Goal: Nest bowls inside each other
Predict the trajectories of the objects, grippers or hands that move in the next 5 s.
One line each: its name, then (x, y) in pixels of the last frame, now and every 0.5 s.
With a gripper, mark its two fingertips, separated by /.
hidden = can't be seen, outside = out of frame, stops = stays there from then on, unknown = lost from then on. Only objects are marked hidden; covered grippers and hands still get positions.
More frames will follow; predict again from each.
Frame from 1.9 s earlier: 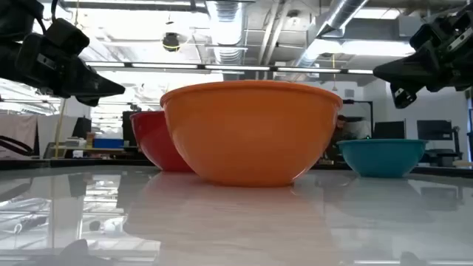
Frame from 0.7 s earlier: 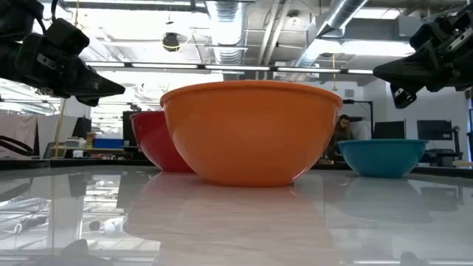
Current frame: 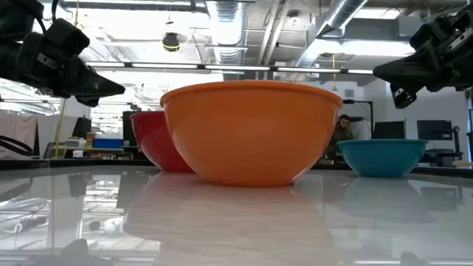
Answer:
orange bowl: (251, 129) (251, 129) (251, 129) (251, 129) (251, 129) (252, 129) (257, 131) (243, 101) (200, 72) (180, 89) (184, 125)
left gripper: (124, 89)/(122, 92) (133, 66)/(131, 68) (135, 66)/(132, 68) (136, 66)/(134, 69) (136, 67)/(135, 70) (135, 67)/(136, 72) (135, 68)/(135, 73) (135, 69)/(134, 75) (135, 73)/(131, 79) stops
right gripper: (373, 71)/(375, 73) (372, 57)/(375, 59) (341, 61)/(344, 65) (310, 66)/(313, 70) (281, 83)/(287, 88) (277, 110)/(283, 113) (273, 116)/(277, 118) (264, 97)/(267, 98) (228, 81)/(232, 82) (211, 96)/(215, 97) (216, 123)/(220, 125)

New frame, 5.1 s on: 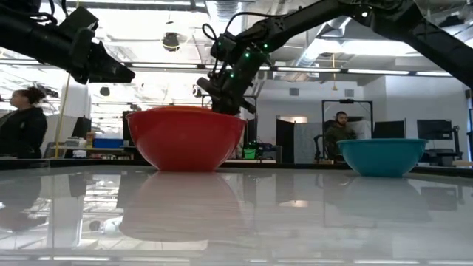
green bowl: hidden hidden hidden hidden hidden hidden hidden (416, 97) (245, 44) (173, 65) (186, 111)
right gripper: (217, 129)/(221, 130) (256, 103)/(260, 104) (294, 77)/(299, 78) (325, 57)/(330, 57) outside outside outside outside (298, 61)/(302, 63) (206, 76)/(210, 78) (220, 118)/(223, 120)

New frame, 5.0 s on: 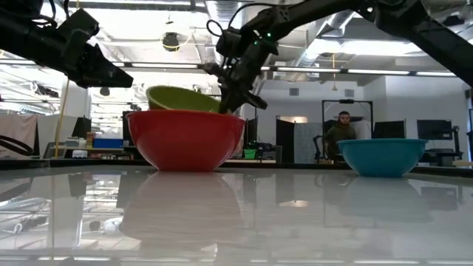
green bowl: (186, 111) (189, 129) hidden hidden hidden hidden hidden hidden hidden hidden hidden
right gripper: (220, 118)/(223, 120) (218, 120)/(225, 121) (225, 111)/(231, 112) (232, 102)/(236, 103) (230, 108)/(233, 109) (223, 127)/(227, 128) (231, 117)/(234, 118) (269, 100)/(276, 101) (355, 106)/(367, 108) (399, 127)/(419, 129) (406, 148)/(418, 149)

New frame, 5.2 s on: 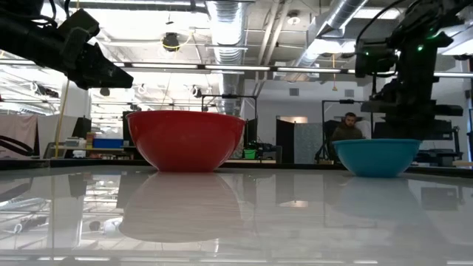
teal bowl: (377, 157) (312, 108) (226, 73) (185, 92) hidden hidden hidden hidden hidden hidden hidden
left gripper: (133, 80)/(130, 86) (133, 79)/(130, 86) (133, 79)/(130, 86) (133, 78)/(131, 86) (133, 78)/(131, 86) (133, 78)/(131, 86) (133, 78)/(131, 86) (132, 82)/(130, 88) (132, 79)/(131, 85) (133, 74)/(132, 80) (134, 70)/(134, 76)
right gripper: (406, 154)/(410, 154) (338, 100)/(342, 101) (252, 67)/(256, 68) (213, 102)/(217, 104) (217, 126)/(221, 127) (214, 122)/(221, 124) (205, 95)/(220, 101) (150, 29)/(167, 52) (58, 70)/(66, 91) (0, 117)/(0, 131) (0, 136)/(0, 144)

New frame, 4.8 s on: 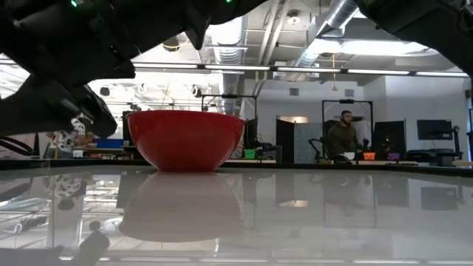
small pink bowl: hidden hidden hidden (117, 49) (197, 72) hidden hidden hidden hidden hidden hidden
left gripper: (134, 70)/(134, 76) (135, 70)/(134, 76) (134, 70)/(134, 76) (133, 70)/(135, 76) (133, 73)/(134, 78) (133, 77)/(133, 81) stops
right gripper: (0, 126)/(0, 136) (0, 151)/(0, 155) (37, 98)/(39, 101) (139, 46)/(143, 49) (207, 74)/(211, 76) (205, 101)/(209, 102) (203, 128)/(207, 129) (204, 121)/(210, 123) (206, 107)/(215, 110) (235, 92)/(243, 95) (282, 78)/(287, 81)

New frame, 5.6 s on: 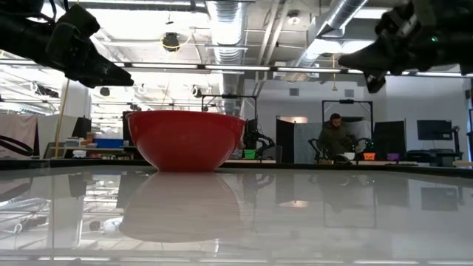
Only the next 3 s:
right gripper: (338, 60)/(340, 63) (351, 88)/(353, 90) (353, 93)/(355, 96) stops

